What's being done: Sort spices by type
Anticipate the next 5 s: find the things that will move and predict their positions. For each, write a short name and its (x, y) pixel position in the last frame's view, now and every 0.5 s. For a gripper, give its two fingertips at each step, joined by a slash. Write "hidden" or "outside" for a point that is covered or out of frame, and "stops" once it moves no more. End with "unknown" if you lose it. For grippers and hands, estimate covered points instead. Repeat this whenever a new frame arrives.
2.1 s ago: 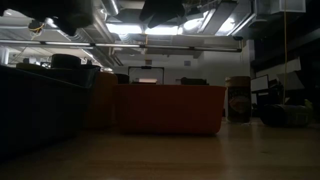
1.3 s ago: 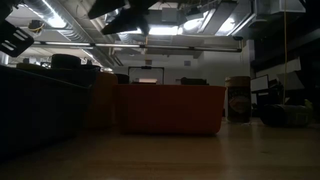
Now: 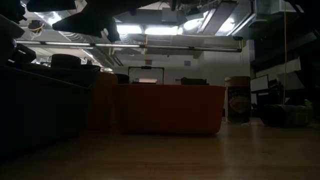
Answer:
spice jar with silver lid: (2, 49) (2, 48) (2, 48) (1, 54) (2, 68) (2, 68) (2, 67) (1, 67) (1, 70) (1, 73) (1, 73)
robot's left gripper: outside outside outside outside outside outside outside outside outside outside (31, 23)/outside
robot's right gripper: (27, 8)/(53, 27) (17, 15)/(46, 33) (13, 22)/(43, 39) (10, 26)/(41, 42) (11, 28)/(41, 43) (11, 30)/(42, 45) (12, 33)/(42, 47) (13, 26)/(42, 42) (29, 9)/(55, 27) outside/(100, 8) outside

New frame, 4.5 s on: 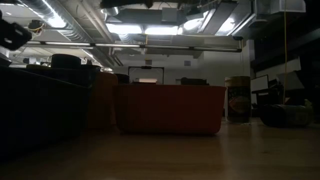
green spice jar with black lid: (286, 116) (286, 116) (286, 116) (286, 116) (286, 116) (286, 116) (285, 116) (280, 116) (275, 116) (271, 116) (270, 112)
dark-labelled spice jar with tan lid: (238, 100) (238, 100) (238, 100) (238, 100) (238, 100) (238, 100) (238, 100) (236, 100) (234, 100) (233, 100) (230, 100)
robot's left gripper: outside (31, 23)/outside (45, 21)/(18, 7) (58, 26)/(38, 15) (64, 30)/(48, 20) stops
robot's right gripper: outside/(100, 8) outside outside/(193, 5) (240, 29)/(246, 32) (277, 74)/(276, 72) (294, 99)/(284, 95) (292, 114)/(280, 110) (284, 118)/(274, 115) (276, 123)/(269, 121) (271, 123)/(266, 123) (262, 110)/(258, 113)

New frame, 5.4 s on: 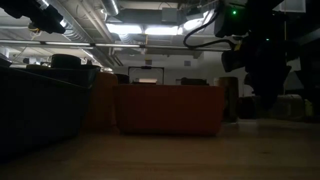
green spice jar with black lid: (270, 107) (258, 100) (252, 89) (219, 71) (180, 51) (146, 35) (139, 36) (138, 36) (134, 41) (127, 48) (117, 58)
dark-labelled spice jar with tan lid: (226, 100) (222, 100) (218, 100) stops
robot's left gripper: (64, 30)/(48, 20) (66, 24)/(50, 12) (69, 18)/(53, 5) (82, 10)/outside (118, 9)/outside (132, 22)/(130, 15) (133, 22)/(131, 15) (133, 22)/(131, 16) (133, 23)/(131, 17) (122, 39)/(117, 31) (108, 51)/(102, 44)
robot's right gripper: (267, 109)/(263, 111) (256, 100)/(253, 106) (245, 92)/(242, 100) (199, 51)/(198, 58) (161, 29)/(162, 36) (141, 34)/(143, 39) (132, 27)/(135, 34) (132, 26)/(135, 34) (132, 25)/(137, 36) (149, 24)/(152, 35) (149, 25)/(153, 36)

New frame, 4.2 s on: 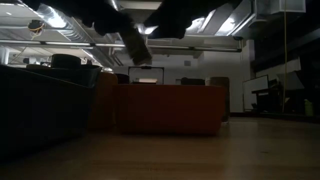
green spice jar with black lid: (133, 42) (123, 52) (113, 61) (103, 71) (108, 84) (108, 87) stops
robot's left gripper: (129, 28)/(127, 22) (114, 46)/(109, 39) (108, 54)/(101, 47) (109, 66)/(102, 62) (109, 67)/(100, 62) (109, 62)/(100, 56) (110, 41)/(100, 32) (104, 28)/(93, 17) (101, 28)/(90, 16) stops
robot's right gripper: (142, 26)/(146, 37) (149, 25)/(153, 36) (149, 26)/(153, 36) (149, 26)/(153, 36) (149, 26)/(153, 36) (150, 26)/(155, 37) (181, 32)/(185, 42) (211, 35)/(214, 43) (241, 58)/(247, 64) (314, 43)/outside outside

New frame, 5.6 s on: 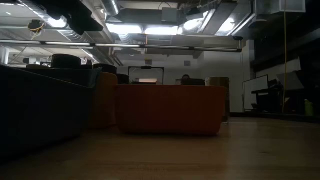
brown cylindrical spice jar: hidden hidden hidden hidden hidden hidden hidden (318, 98) (258, 75) (195, 49) (179, 34)
red plastic bin: (169, 109) (169, 109) (169, 109) (169, 109) (169, 109) (169, 109) (169, 109) (169, 109) (165, 109) (161, 109) (161, 109)
robot's left gripper: (101, 28)/(91, 16) (101, 28)/(91, 16) (101, 28)/(91, 16) (101, 28)/(91, 16) (101, 28)/(91, 16) (101, 28)/(91, 16) (101, 28)/(91, 16) (101, 27)/(91, 14) (115, 14)/outside (140, 23)/(133, 9) (153, 31)/(150, 16)
robot's right gripper: outside outside outside outside outside outside outside outside (246, 47)/(260, 67) (194, 33)/(204, 53) (175, 16)/(183, 37)

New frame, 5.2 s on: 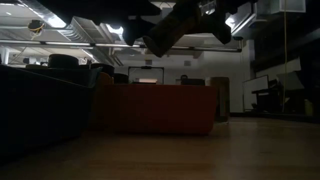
brown cylindrical spice jar: (172, 28) (166, 26) (161, 21) (139, 21) (90, 28) (57, 34) (52, 29) (55, 18) stops
robot's left gripper: (159, 27)/(156, 11) (175, 35)/(174, 20) (177, 31)/(176, 20) (144, 23)/(140, 13) (88, 31)/(83, 21) (63, 54)/(61, 45) (64, 40)/(58, 27) (66, 30)/(58, 15) (66, 29)/(57, 14) (66, 33)/(57, 19) (66, 32)/(57, 18)
robot's right gripper: (173, 12)/(179, 32) (171, 7)/(177, 28) (171, 4)/(177, 29) outside/(178, 23) (172, 7)/(178, 25) (173, 7)/(178, 25) (160, 22)/(169, 37) (101, 16)/(114, 30) (70, 13)/(89, 24) (69, 1)/(85, 14) outside/(85, 3)

